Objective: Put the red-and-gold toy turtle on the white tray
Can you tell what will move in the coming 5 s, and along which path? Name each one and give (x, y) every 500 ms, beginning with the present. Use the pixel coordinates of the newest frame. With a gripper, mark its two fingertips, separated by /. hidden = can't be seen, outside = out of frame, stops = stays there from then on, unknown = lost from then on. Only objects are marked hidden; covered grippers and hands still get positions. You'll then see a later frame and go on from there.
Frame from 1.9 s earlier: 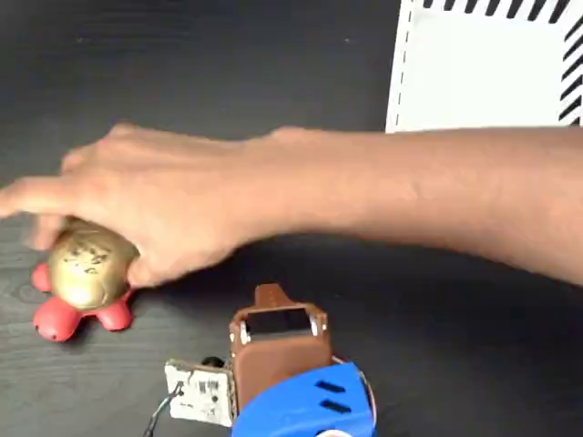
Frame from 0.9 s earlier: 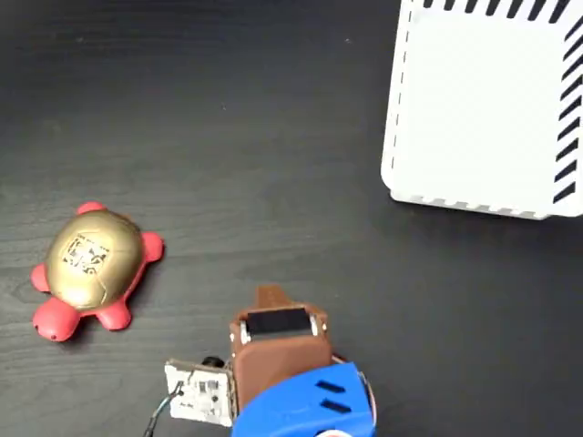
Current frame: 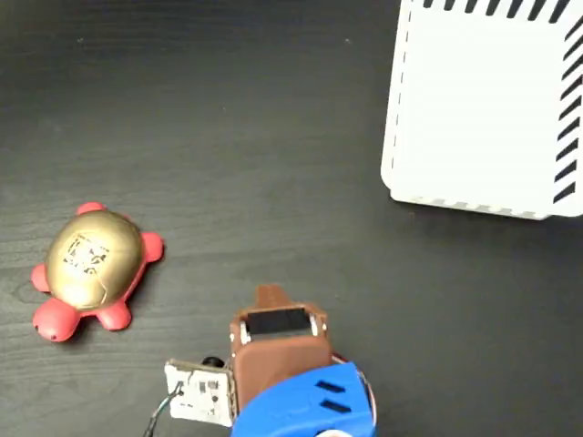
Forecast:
brown robot gripper: (268, 287)/(272, 288) (268, 287)/(272, 288) (268, 287)/(272, 288) (268, 287)/(272, 288) (268, 287)/(272, 288) (232, 274)/(235, 273) (188, 259)/(188, 254) (137, 284)/(122, 266) (125, 287)/(73, 232) (125, 291)/(64, 226) (126, 291)/(65, 229)

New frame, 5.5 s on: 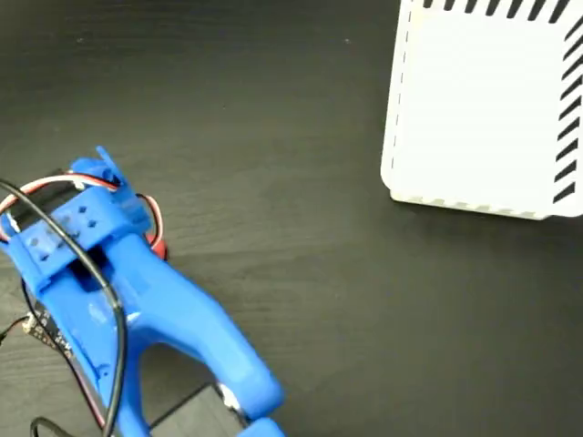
red-and-gold toy turtle: (99, 269) (100, 266) (111, 217) (222, 87) (430, 44) (507, 75) (503, 77) (499, 64) (492, 70) stops
brown robot gripper: (128, 291)/(66, 233) (126, 286)/(69, 236) (137, 239)/(84, 182) (243, 121)/(216, 49) (443, 87)/(449, 4) (515, 119)/(531, 34) (510, 122)/(526, 36) (506, 116)/(524, 17) (506, 117)/(526, 7) (449, 59)/(458, 3) (379, 120)/(385, 90)

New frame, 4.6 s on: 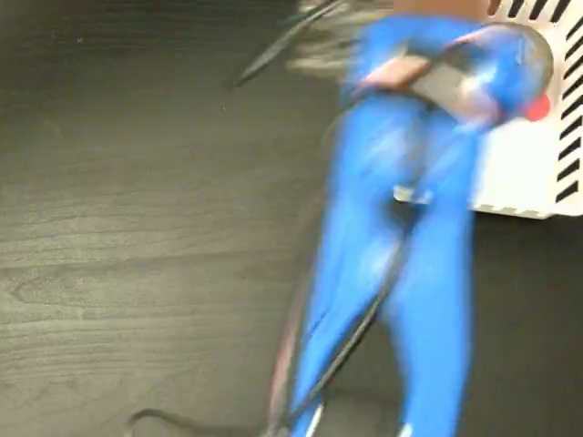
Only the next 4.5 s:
brown robot gripper: (435, 46)/(443, 2) (364, 138)/(371, 113) (293, 231)/(298, 223) (271, 287)/(276, 288) stops

